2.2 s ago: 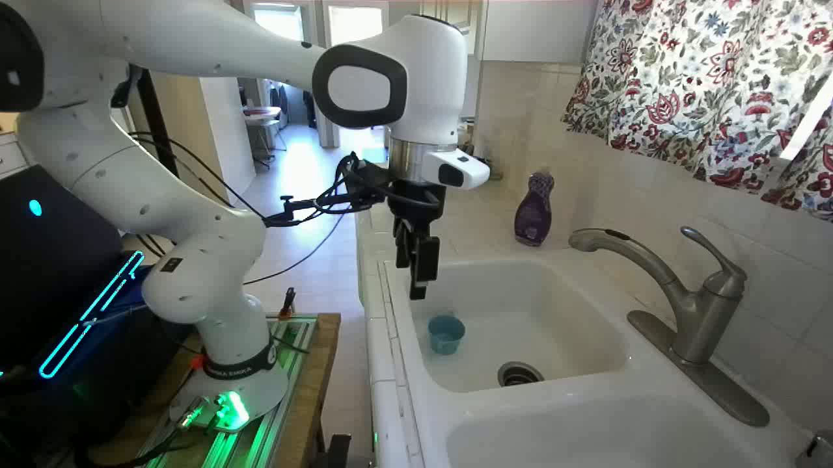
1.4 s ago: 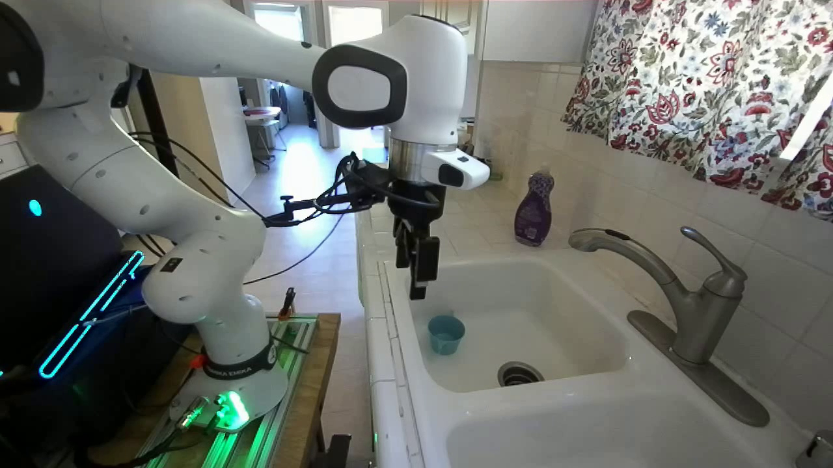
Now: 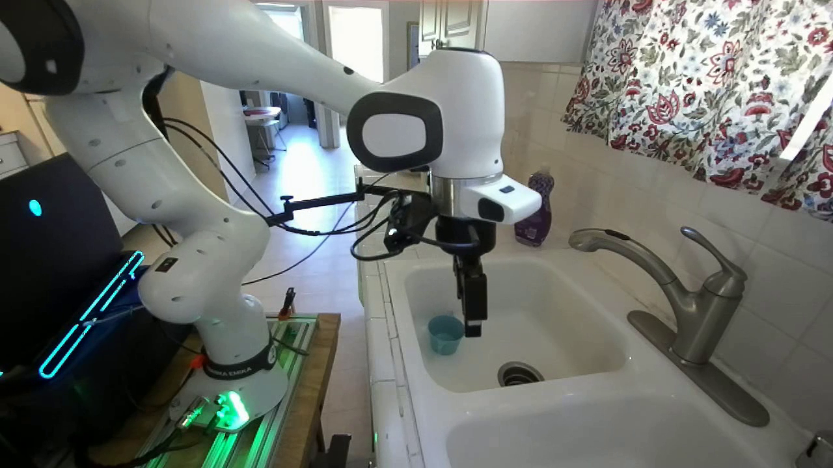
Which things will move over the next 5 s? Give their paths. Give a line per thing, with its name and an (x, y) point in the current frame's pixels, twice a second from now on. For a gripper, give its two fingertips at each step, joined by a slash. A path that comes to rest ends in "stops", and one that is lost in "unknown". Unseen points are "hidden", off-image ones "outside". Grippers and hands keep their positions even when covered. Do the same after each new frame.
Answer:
gripper: (473, 336)/(465, 301) (515, 374)/(507, 333) (557, 421)/(550, 372) outside/(577, 415) outside/(597, 447) outside/(597, 450) outside/(596, 463) outside outside outside outside

